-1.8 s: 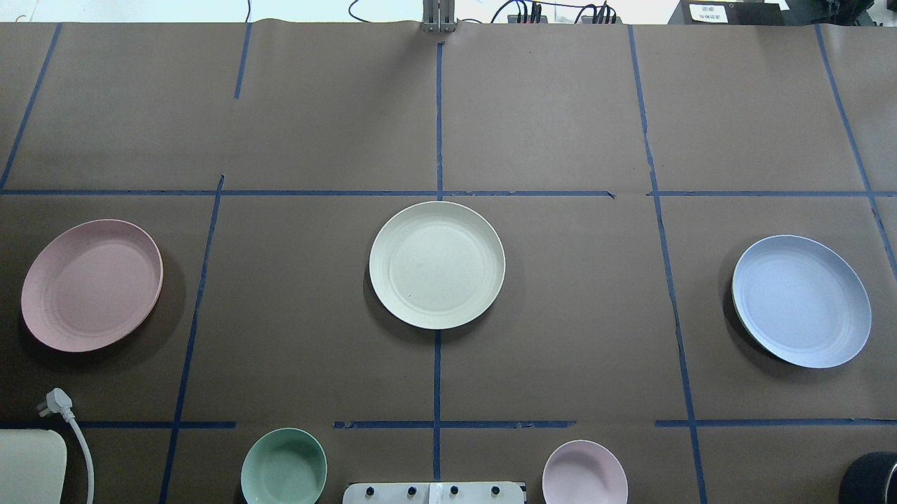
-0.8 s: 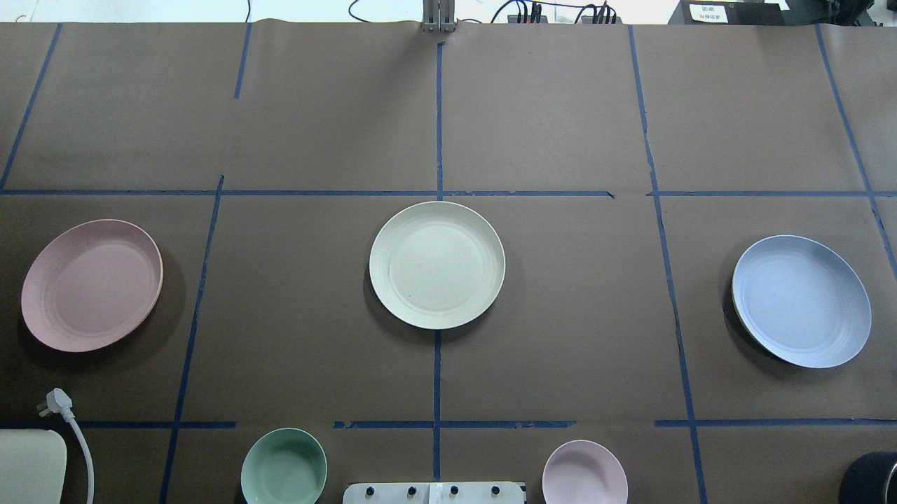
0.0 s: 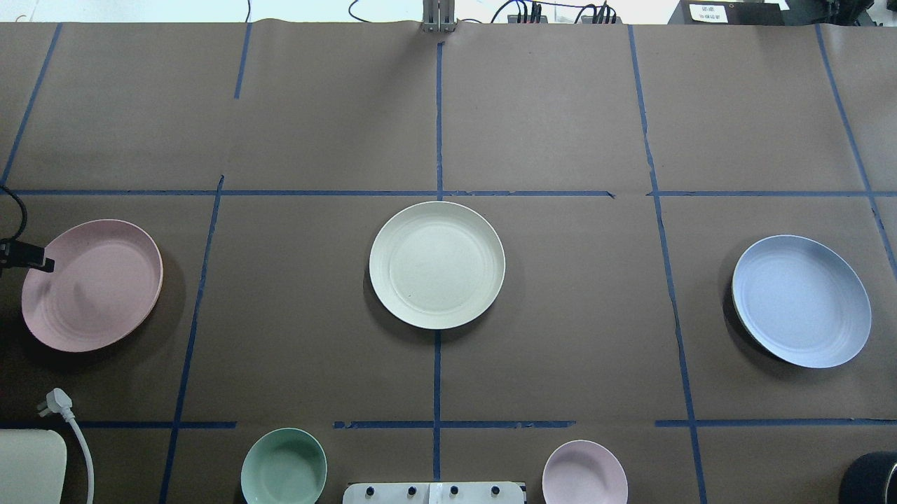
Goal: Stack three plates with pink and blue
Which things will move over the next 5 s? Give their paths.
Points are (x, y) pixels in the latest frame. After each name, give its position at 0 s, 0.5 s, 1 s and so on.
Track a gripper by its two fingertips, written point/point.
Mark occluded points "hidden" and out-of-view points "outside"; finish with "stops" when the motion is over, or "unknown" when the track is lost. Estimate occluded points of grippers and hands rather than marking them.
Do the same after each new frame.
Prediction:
pink plate: (92, 284) (95, 284) (180, 266) (276, 246) (371, 226) (423, 254) (435, 264) stops
left gripper: (53, 265)/(49, 273) (51, 276)/(48, 281) (130, 264)/(128, 269) (219, 250)/(217, 255) (309, 235)/(307, 240) (363, 260)/(361, 265) (378, 260)/(373, 270) (233, 231)/(227, 240) outside outside outside

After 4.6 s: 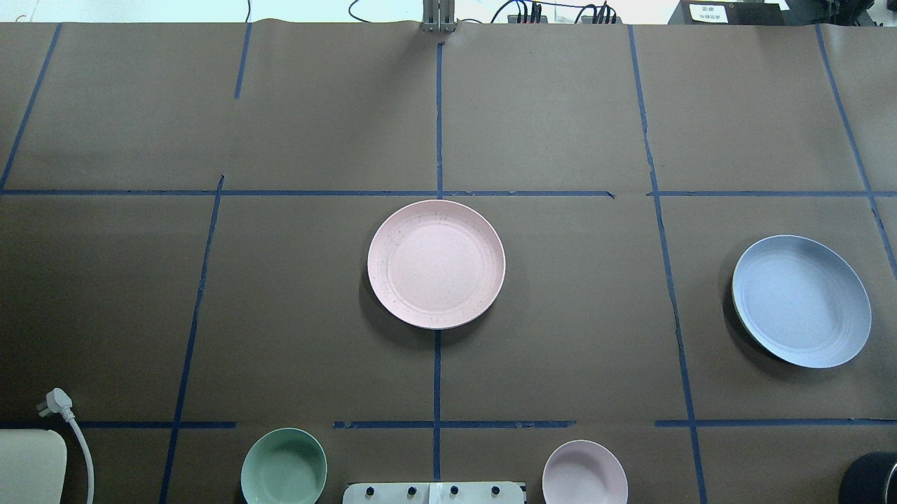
light blue plate: (802, 301) (802, 301) (804, 302) (806, 302) (785, 298) (736, 265) (658, 239) (563, 249) (468, 260) (436, 263) (436, 263)
right gripper: outside (883, 260)/(889, 274) (870, 275)/(875, 286) (856, 291)/(859, 298) (837, 291)/(840, 297) (794, 260)/(797, 266) (716, 237)/(720, 243) (619, 243)/(624, 250) (522, 250)/(528, 258) (594, 230)/(600, 238) (751, 197)/(756, 205)

